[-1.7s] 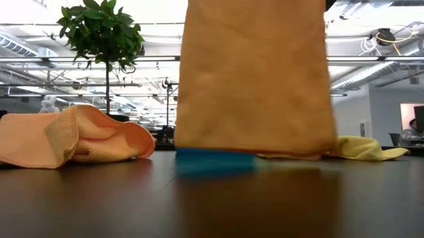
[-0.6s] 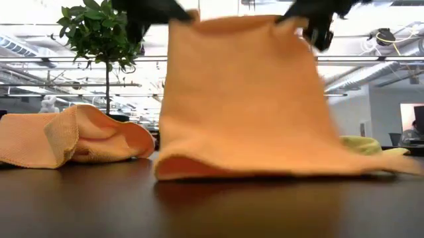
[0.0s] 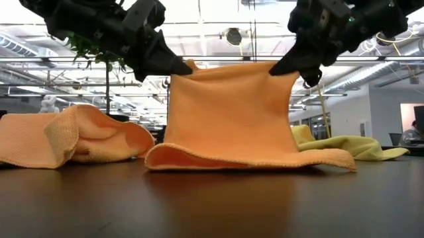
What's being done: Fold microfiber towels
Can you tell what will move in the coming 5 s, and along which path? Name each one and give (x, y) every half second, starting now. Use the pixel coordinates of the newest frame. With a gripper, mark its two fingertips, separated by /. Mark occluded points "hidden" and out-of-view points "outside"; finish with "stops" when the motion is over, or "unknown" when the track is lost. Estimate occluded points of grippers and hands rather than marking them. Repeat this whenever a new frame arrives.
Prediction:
orange microfiber towel: (236, 122) (232, 123) (233, 129) (246, 130) (257, 143) (260, 153) (260, 153) (263, 153) (266, 151) (264, 145) (245, 124)
left gripper: (192, 72)/(190, 70) (183, 71)/(181, 69) (177, 90)/(175, 88) (167, 106)/(165, 103) (155, 115)/(151, 94) (161, 95)/(131, 104) (186, 124)/(144, 126) (199, 137)/(155, 143) (194, 143)/(169, 146) (187, 135)/(183, 134) (196, 89)/(193, 87)
right gripper: (269, 73)/(272, 71) (271, 80)/(274, 78) (282, 96)/(284, 94) (301, 109)/(304, 106) (320, 112)/(308, 93) (318, 115)/(297, 90) (281, 142)/(298, 138) (296, 143)/(317, 143) (305, 143)/(318, 143) (306, 131)/(311, 131) (288, 81)/(291, 80)

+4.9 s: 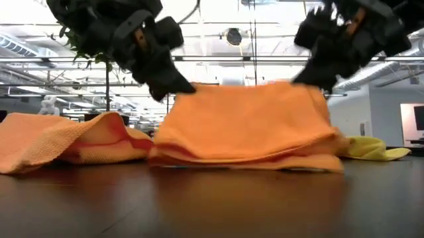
orange microfiber towel: (247, 128) (239, 110) (231, 93) (221, 94) (219, 102) (222, 113) (222, 129) (229, 138) stops
left gripper: (195, 91)/(193, 89) (198, 79)/(195, 77) (200, 66)/(198, 65) (195, 69)/(193, 67) (193, 79)/(191, 78) (194, 91)/(192, 90) (195, 113)/(192, 112) (192, 118)/(194, 91) (199, 102)/(195, 73) (200, 89)/(197, 74) (200, 76)/(199, 74)
right gripper: (291, 83)/(295, 82) (275, 73)/(278, 72) (259, 63)/(261, 62) (248, 71)/(250, 70) (244, 81)/(246, 79) (245, 87)/(247, 86) (244, 112)/(246, 111) (250, 118)/(257, 91) (246, 105)/(256, 79) (261, 97)/(267, 82) (276, 88)/(277, 85)

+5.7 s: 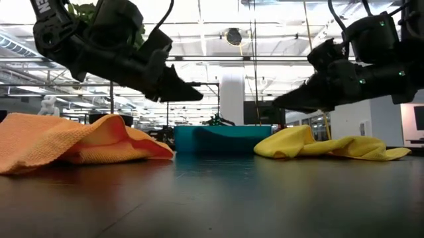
orange microfiber towel: (73, 142) (73, 142) (73, 142) (73, 142) (73, 142) (73, 144) (76, 148) (75, 127) (78, 111) (87, 104) (97, 97)
left gripper: (203, 97)/(201, 95) (207, 81)/(206, 79) (183, 77)/(181, 73) (161, 63)/(136, 69) (111, 78)/(100, 86) (35, 135)/(75, 134) (11, 177)/(60, 162) (44, 112)/(63, 102) (64, 73)/(66, 66) outside outside
right gripper: (272, 104)/(274, 102) (251, 89)/(252, 87) (247, 75)/(250, 67) (242, 96)/(243, 89) (238, 107)/(238, 99) (237, 104)/(237, 95) (237, 104)/(237, 95) (215, 81)/(214, 70) (194, 63)/(195, 54) (177, 51)/(182, 54) (159, 38)/(169, 53)

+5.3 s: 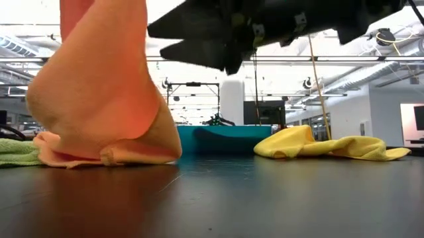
orange microfiber towel: (103, 93) (131, 91) (131, 91) (130, 90) (175, 70) (226, 63) (206, 95) (192, 117) (189, 128) (191, 133) (179, 139)
left gripper: outside outside outside outside outside outside outside (120, 71)/(123, 68) (119, 80)/(121, 76) (120, 90)/(122, 86) (123, 92)/(126, 88)
right gripper: (148, 30)/(161, 53) (162, 88)/(174, 89) (189, 136)/(196, 134) (193, 141)/(196, 138) (194, 85)/(197, 82) outside outside (300, 69)/(303, 67) (297, 72)/(301, 70) (292, 78)/(297, 77) (283, 79)/(286, 78)

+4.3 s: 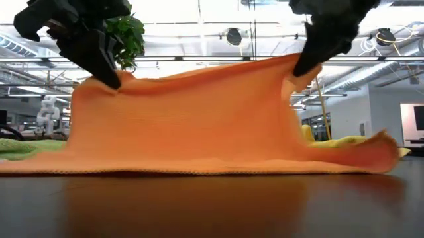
orange microfiber towel: (192, 130) (189, 138) (162, 141) (162, 142) (162, 142) (165, 144) (177, 152) (182, 155) stops
left gripper: (117, 88)/(120, 85) (123, 92)/(126, 89) (124, 91)/(127, 88) (124, 91)/(127, 88) (124, 92)/(127, 88) (123, 88)/(127, 85) (118, 69)/(127, 64) (98, 88)/(113, 85) (72, 129)/(93, 127) (59, 155)/(82, 151) (50, 171)/(75, 165)
right gripper: (295, 75)/(298, 73) (288, 83)/(294, 85) (276, 75)/(275, 69) (281, 87)/(282, 82) (287, 100)/(288, 96) (290, 108)/(293, 105) (287, 99)/(291, 96) (304, 122)/(299, 116) (329, 155)/(316, 146) (337, 142)/(332, 136) (349, 135)/(347, 131)

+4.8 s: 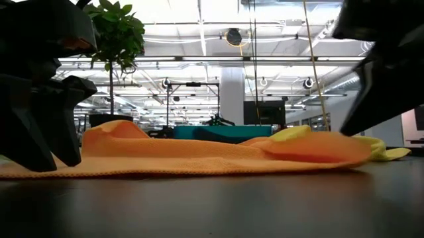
orange microfiber towel: (184, 155) (186, 155) (188, 155) (187, 158) (187, 159) (197, 160) (214, 162) (214, 167) (212, 170) stops
left gripper: (51, 171)/(76, 165) (48, 171)/(73, 166) (45, 172)/(71, 167) (42, 173)/(70, 168) (42, 173)/(70, 168) (39, 173)/(68, 170) (21, 177)/(39, 173) (0, 180)/(0, 175) outside outside outside
right gripper: (343, 134)/(341, 130) (358, 136)/(356, 132) (356, 131)/(354, 126) (304, 115)/(302, 105) (332, 157)/(332, 135) (366, 158)/(369, 152) (404, 158)/(407, 153) outside outside (416, 79)/(375, 56) (405, 82)/(354, 48)

